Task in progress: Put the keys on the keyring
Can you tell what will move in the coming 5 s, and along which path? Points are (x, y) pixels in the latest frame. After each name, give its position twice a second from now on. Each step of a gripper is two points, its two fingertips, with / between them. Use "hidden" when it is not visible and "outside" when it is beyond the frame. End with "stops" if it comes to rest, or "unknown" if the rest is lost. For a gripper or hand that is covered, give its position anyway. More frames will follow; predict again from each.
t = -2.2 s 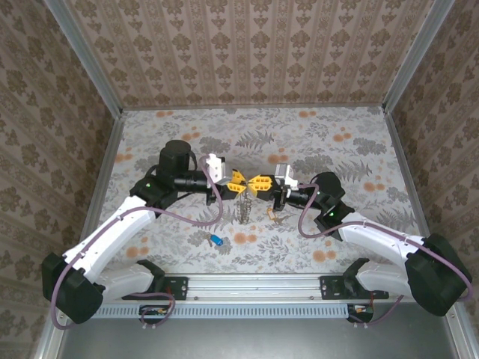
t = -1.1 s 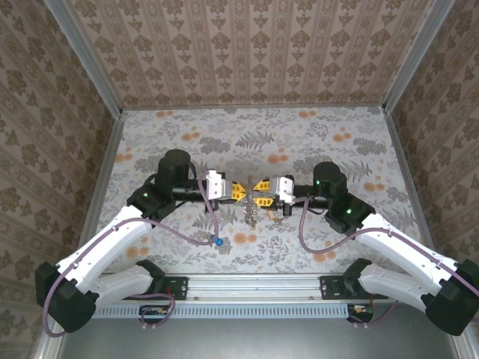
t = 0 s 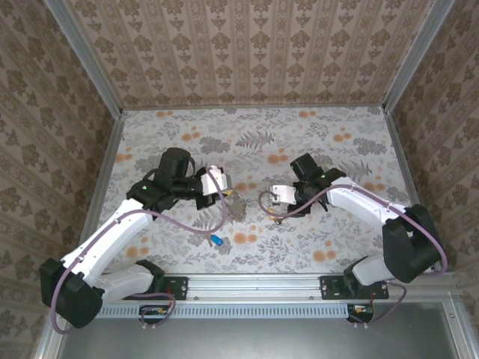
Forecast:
metal keyring plate with rings: (234, 200) (229, 195) (226, 190) (223, 189) (224, 190) (231, 193) (241, 199) (244, 199) (246, 199) (253, 197) (250, 195)
key with yellow tag: (273, 215) (273, 215) (273, 215) (273, 215) (271, 214) (267, 206) (258, 189) (254, 186) (252, 188) (254, 185) (253, 183)
robot's left gripper: (231, 190)/(231, 190) (225, 187)/(225, 187) (220, 181)/(220, 181) (220, 181)/(220, 181) (220, 182)/(220, 182) (226, 186)/(226, 186) (237, 187)/(237, 187) (241, 185)/(241, 185) (247, 186)/(247, 186) (247, 185)/(247, 185) (247, 182)/(247, 182)
robot's right gripper: (288, 211)/(288, 200) (281, 224)/(282, 213) (278, 222)/(278, 217) (276, 224)/(276, 219) (274, 219)/(274, 219) (270, 206)/(270, 205) (255, 187)/(256, 186) (251, 187)/(251, 187) (251, 187)/(251, 187) (253, 184)/(254, 184) (250, 180)/(251, 180)

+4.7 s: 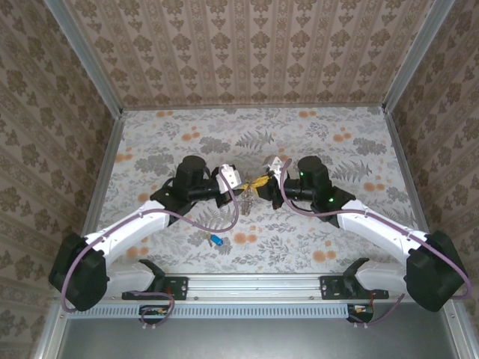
robot's left gripper: (247, 184)/(247, 184) (247, 182)/(247, 182) (246, 181)/(246, 181) (246, 181)/(246, 181) (246, 181)/(246, 181) (248, 182)/(248, 182) (248, 181)/(248, 181) (243, 176)/(243, 176) (242, 177)/(242, 177) (245, 175)/(245, 175) (246, 174)/(246, 174)
robot's right gripper: (252, 186)/(252, 185) (250, 179)/(251, 179) (251, 180)/(251, 179) (252, 180)/(253, 180) (252, 180)/(253, 179) (251, 177)/(252, 176) (252, 176)/(253, 176) (256, 179)/(256, 178) (264, 174)/(264, 174) (257, 177)/(257, 177) (253, 174)/(253, 173)

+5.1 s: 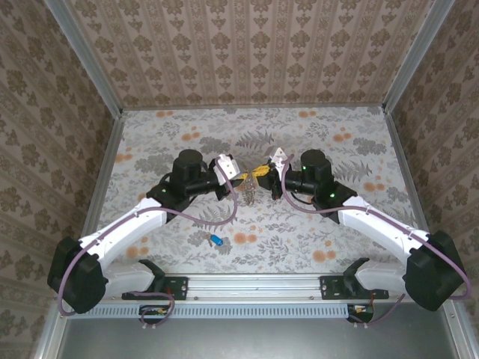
metal keyring plate with rings: (249, 188) (249, 188) (251, 188) (250, 189) (251, 190) (253, 191) (256, 194) (260, 198) (263, 202) (266, 205) (266, 203)
key with yellow tag: (254, 177) (253, 177) (252, 177) (252, 177) (252, 177) (253, 181) (255, 186) (260, 193) (264, 196) stops
robot's left gripper: (246, 174)/(246, 174) (246, 174)/(246, 174) (247, 175)/(247, 175) (247, 174)/(247, 174) (247, 175)/(247, 175) (249, 176)/(249, 176) (254, 184)/(254, 184) (260, 189)/(260, 189) (263, 191)/(263, 191) (263, 187)/(263, 195) (267, 190)/(266, 195)
robot's right gripper: (253, 174)/(253, 173) (252, 174)/(252, 173) (252, 174)/(252, 173) (252, 173)/(253, 172) (254, 173)/(255, 172) (261, 177)/(264, 171) (266, 191)/(267, 181) (265, 195)/(265, 188) (266, 191)/(266, 190) (267, 195)/(268, 194) (268, 195)/(268, 194)

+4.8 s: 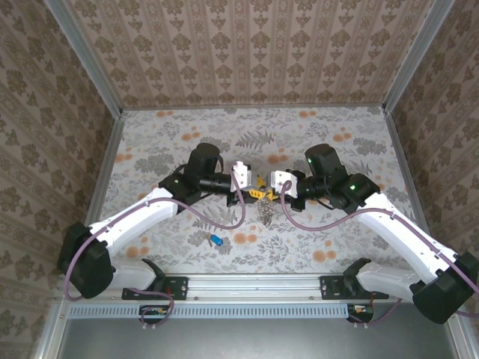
key with yellow tag: (266, 197) (267, 196) (268, 195) (268, 196) (265, 195) (268, 194) (269, 195) (271, 196) (271, 199) (274, 202) (276, 202)
robot's left gripper: (265, 188)/(265, 195) (267, 193)/(267, 193) (269, 191)/(269, 191) (270, 190)/(270, 190) (270, 191)/(270, 191) (274, 188)/(274, 188) (275, 189)/(275, 189) (276, 191)/(276, 191) (274, 191)/(274, 196) (273, 191)/(273, 199) (277, 198)/(277, 198)
robot's right gripper: (268, 195)/(268, 194) (269, 196)/(269, 192) (271, 197)/(272, 189) (276, 195)/(276, 191) (272, 193)/(272, 192) (275, 196)/(277, 190) (279, 196)/(282, 186) (278, 193)/(279, 188) (278, 195)/(278, 194) stops

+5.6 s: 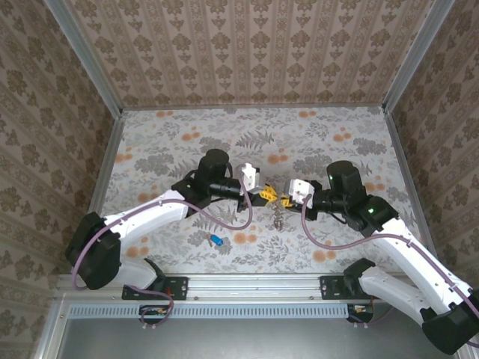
metal keyring plate with rings: (277, 207) (274, 205) (275, 203) (275, 201) (275, 200) (275, 201) (275, 202) (275, 203) (272, 203) (269, 203) (266, 203)
key with yellow tag: (278, 203) (279, 206) (278, 203) (278, 200) (278, 199) (278, 198) (277, 198) (275, 198) (272, 198) stops
robot's right gripper: (281, 201)/(282, 197) (275, 199)/(276, 196) (280, 198)/(281, 192) (278, 193)/(278, 192) (280, 191)/(280, 191) (279, 192)/(279, 192) (278, 193)/(278, 192) (282, 199)/(283, 191) (278, 199)/(279, 195) (276, 197)/(277, 192) (275, 193)/(276, 190)

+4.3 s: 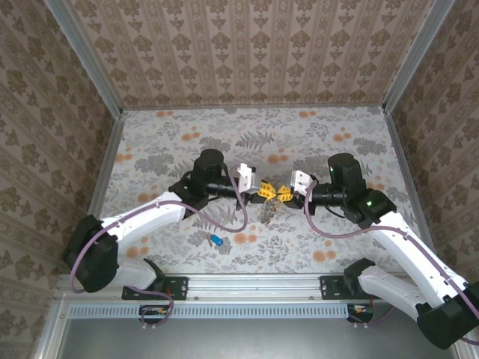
key with yellow tag: (270, 198) (270, 197) (270, 197) (270, 200) (271, 202) (275, 203) (279, 203) (280, 206) (276, 199) (276, 202) (278, 204)

